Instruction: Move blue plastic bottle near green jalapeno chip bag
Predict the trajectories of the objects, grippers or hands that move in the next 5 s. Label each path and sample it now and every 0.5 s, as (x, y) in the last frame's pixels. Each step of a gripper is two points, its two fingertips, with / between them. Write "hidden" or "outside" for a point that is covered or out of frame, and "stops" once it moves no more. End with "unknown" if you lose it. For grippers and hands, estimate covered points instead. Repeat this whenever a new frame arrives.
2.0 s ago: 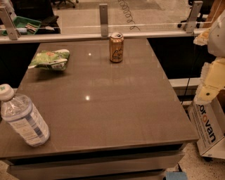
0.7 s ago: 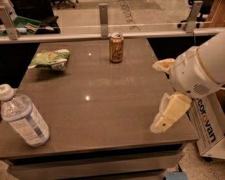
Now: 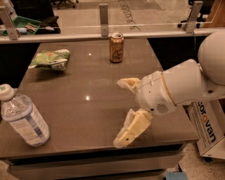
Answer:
clear plastic bottle with blue label: (25, 119) (25, 119) (25, 119) (25, 119) (25, 119) (25, 119) (25, 119) (26, 113) (34, 108) (67, 87) (82, 77)
robot gripper with yellow fingers: (117, 144)/(118, 83) (115, 144)/(117, 81) (102, 141)/(105, 79) (82, 137)/(88, 76) (56, 139)/(66, 79) (29, 143)/(43, 84) (9, 141)/(25, 90) (10, 127)/(21, 98) (21, 120)/(30, 96) (54, 100)/(63, 77) (70, 89)/(79, 67)

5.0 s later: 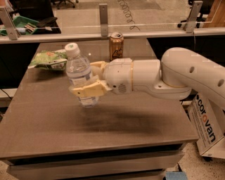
clear plastic bottle with blue label: (82, 77) (79, 78) (78, 71) (77, 55) (74, 45) (70, 48) (68, 50) stops
green jalapeno chip bag: (51, 60) (51, 60) (51, 60) (51, 60) (51, 60) (49, 60) (47, 61) stops
robot gripper with yellow fingers: (70, 89)/(79, 67) (68, 90)/(77, 68) (68, 81)/(76, 61) (67, 63)/(75, 47) (65, 51)/(72, 39) (61, 54)/(68, 42) (58, 57)/(66, 44) (58, 57)/(65, 44) (58, 57)/(65, 44) (59, 63)/(70, 42) (64, 71)/(82, 40)

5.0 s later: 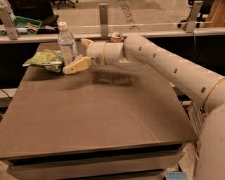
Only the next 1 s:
robot gripper with yellow fingers: (64, 71)/(82, 40) (77, 75)/(95, 42) (98, 82)/(116, 47)

